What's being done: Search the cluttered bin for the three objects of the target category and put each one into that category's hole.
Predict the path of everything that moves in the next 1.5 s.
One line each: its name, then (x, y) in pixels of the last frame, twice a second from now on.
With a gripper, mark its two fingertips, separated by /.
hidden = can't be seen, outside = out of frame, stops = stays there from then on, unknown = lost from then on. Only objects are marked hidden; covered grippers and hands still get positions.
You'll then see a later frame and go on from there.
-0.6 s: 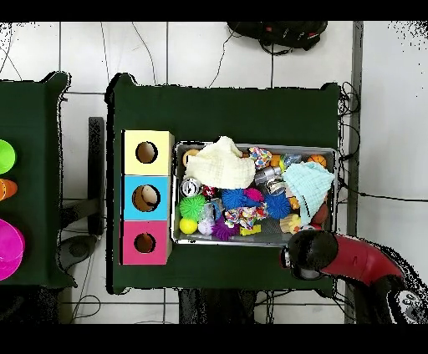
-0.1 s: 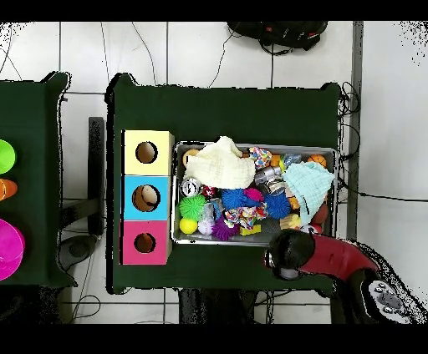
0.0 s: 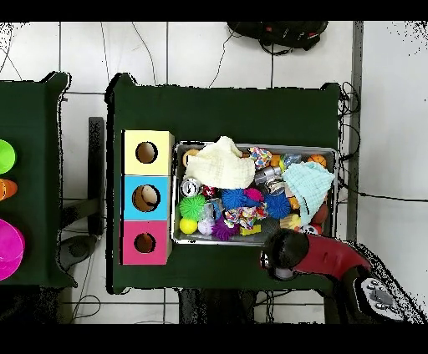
gripper: (273, 265)/(282, 265) (262, 267)/(267, 268) (257, 265)/(257, 265) (257, 253)/(257, 253)

